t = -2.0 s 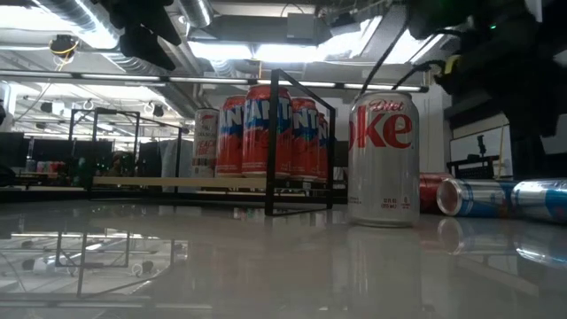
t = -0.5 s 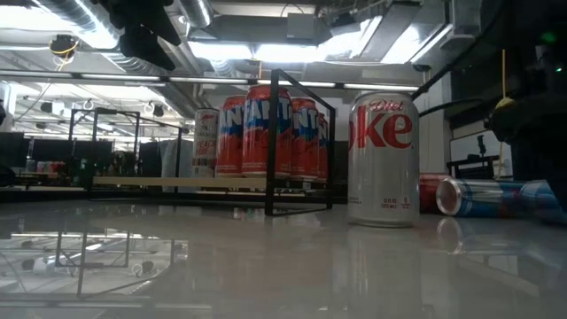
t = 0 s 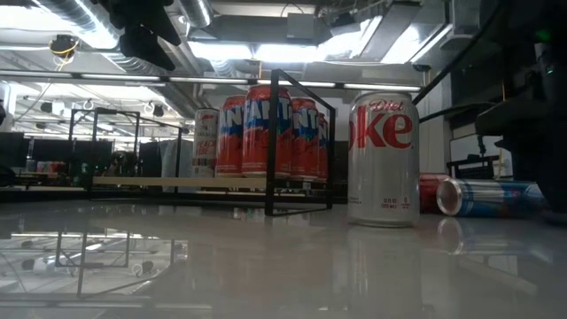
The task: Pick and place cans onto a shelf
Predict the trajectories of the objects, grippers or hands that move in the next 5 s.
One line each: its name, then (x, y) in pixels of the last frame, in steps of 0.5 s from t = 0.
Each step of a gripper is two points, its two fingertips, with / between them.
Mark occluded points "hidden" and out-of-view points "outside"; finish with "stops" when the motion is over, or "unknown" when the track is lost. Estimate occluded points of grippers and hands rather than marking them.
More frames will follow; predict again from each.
robot's right gripper: outside (553, 216)/outside outside outside outside stops

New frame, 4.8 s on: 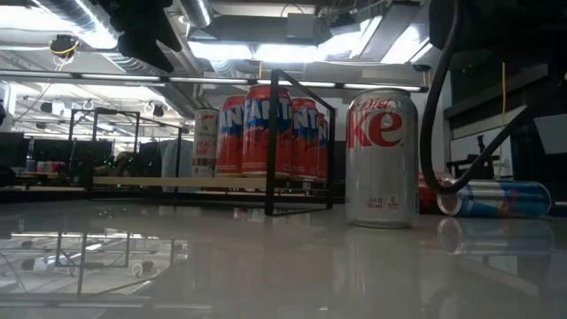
blue and silver Red Bull can: hidden hidden hidden hidden hidden hidden (386, 4) (371, 3) (368, 3) (365, 4) (363, 4)
robot's left gripper: (173, 71)/(180, 51) (169, 73)/(176, 54) (169, 73)/(176, 54) (210, 66)/(209, 44) (254, 34)/outside (262, 9)/outside outside outside outside outside outside

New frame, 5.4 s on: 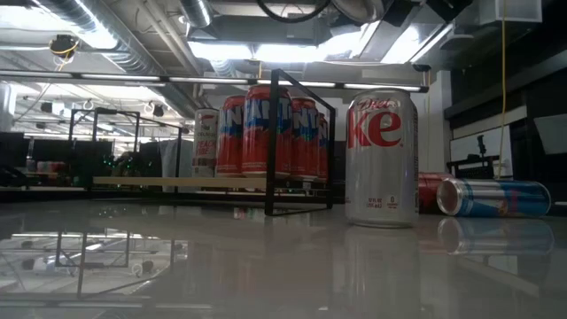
blue and silver Red Bull can: (361, 4) (361, 4) (361, 4) (357, 8) (352, 9) (343, 13) (325, 18) (313, 24) (307, 26) (303, 28) (296, 26)
robot's left gripper: outside outside outside outside outside outside (347, 11)/outside (337, 24)/(355, 14) (331, 30)/(349, 24) (332, 34)/(348, 29) (328, 32)/(343, 27)
robot's right gripper: outside outside outside outside outside outside outside outside outside outside/(385, 15) outside

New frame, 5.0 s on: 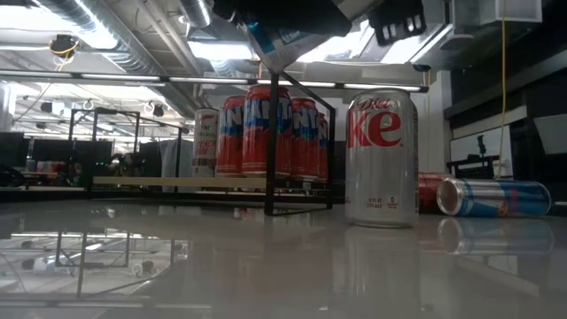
blue and silver Red Bull can: (296, 26) hidden hidden hidden (152, 2) (140, 82) (165, 108) (175, 125) (188, 90) (201, 56) (211, 28)
robot's left gripper: (328, 32)/(343, 27) outside outside outside outside (145, 96)/(163, 88) (168, 121)/(187, 115) (177, 138)/(196, 133) (206, 99)/(222, 92) (221, 46)/(232, 35) (228, 30)/(238, 19)
robot's right gripper: outside outside outside/(321, 5) outside/(316, 7) outside/(323, 18) outside/(321, 15) outside/(301, 16) (291, 7)/(293, 27) (268, 10)/(273, 25) outside/(249, 11) outside/(230, 8)

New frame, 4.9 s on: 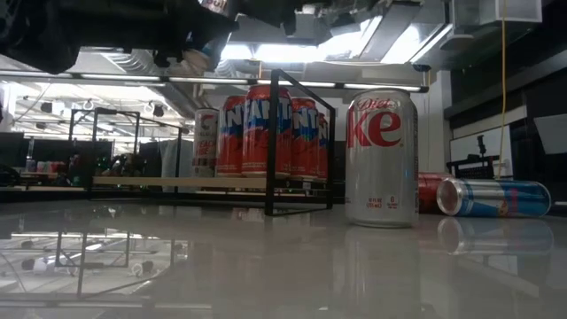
blue and silver Red Bull can: (211, 28) (213, 25) (215, 25) (223, 38) (229, 45) (230, 45) (231, 45) (228, 42) (207, 34) (196, 84) (200, 110)
robot's left gripper: (224, 38)/(235, 26) (229, 31)/(240, 21) (227, 34)/(240, 22) (226, 56)/(240, 45) (224, 58)/(237, 43) (231, 53)/(240, 37) (232, 54)/(241, 39) (229, 56)/(239, 42) (201, 38)/(215, 32) (190, 93)/(203, 87) (197, 125)/(208, 121)
robot's right gripper: outside/(236, 7) outside outside outside/(224, 14) (223, 2)/(226, 21) outside/(224, 14) outside/(224, 15) outside/(232, 6) outside outside/(261, 4) outside/(260, 2)

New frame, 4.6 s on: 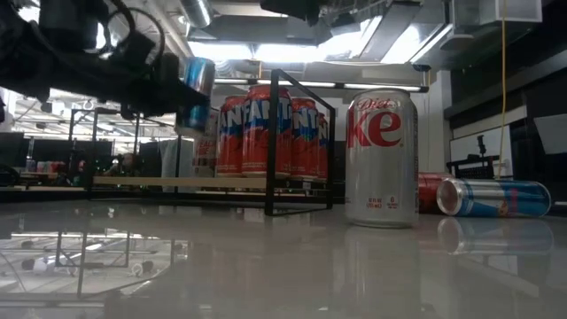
blue and silver Red Bull can: (195, 97) (201, 114) (205, 127) (207, 135) (209, 142) stops
robot's left gripper: (192, 104)/(204, 98) (197, 128)/(209, 124) (203, 139)/(215, 134) (209, 149)/(222, 146) (208, 150)/(223, 147) (208, 150)/(224, 147) (210, 141)/(225, 136) (210, 134)/(226, 128) stops

